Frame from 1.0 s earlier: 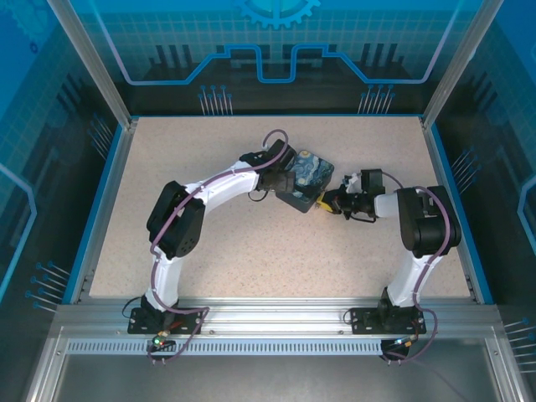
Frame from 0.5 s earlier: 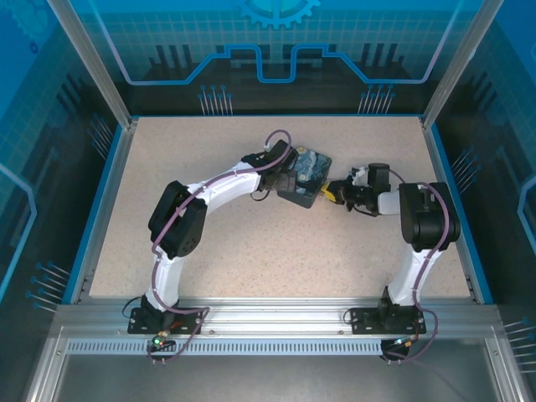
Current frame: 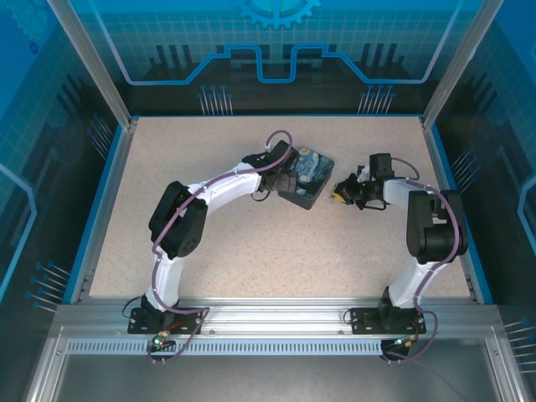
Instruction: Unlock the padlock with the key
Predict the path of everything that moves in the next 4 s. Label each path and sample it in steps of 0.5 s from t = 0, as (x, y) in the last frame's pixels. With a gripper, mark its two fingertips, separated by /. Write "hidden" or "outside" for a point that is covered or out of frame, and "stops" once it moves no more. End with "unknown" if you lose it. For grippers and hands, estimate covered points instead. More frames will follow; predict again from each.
small blue padlock: (334, 193) (335, 192) (276, 226) (270, 232) (263, 238) (256, 245) stops
small metal key: (333, 198) (333, 199) (279, 236) (270, 242) (261, 248) (252, 255) stops
robot's left gripper: (260, 180)/(287, 183) (258, 179)/(286, 183) (227, 168)/(257, 165) (210, 171)/(240, 166) (207, 174)/(237, 169) (198, 177)/(229, 172) (174, 187)/(205, 185) (170, 190)/(199, 189) (174, 186)/(201, 186)
robot's right gripper: (334, 194)/(334, 194) (334, 194)/(335, 195) (279, 232)/(280, 233) (245, 249)/(246, 249) (254, 239)/(276, 246) (319, 196)/(342, 206) (366, 186)/(394, 197) (367, 195)/(395, 201) (350, 190)/(379, 188)

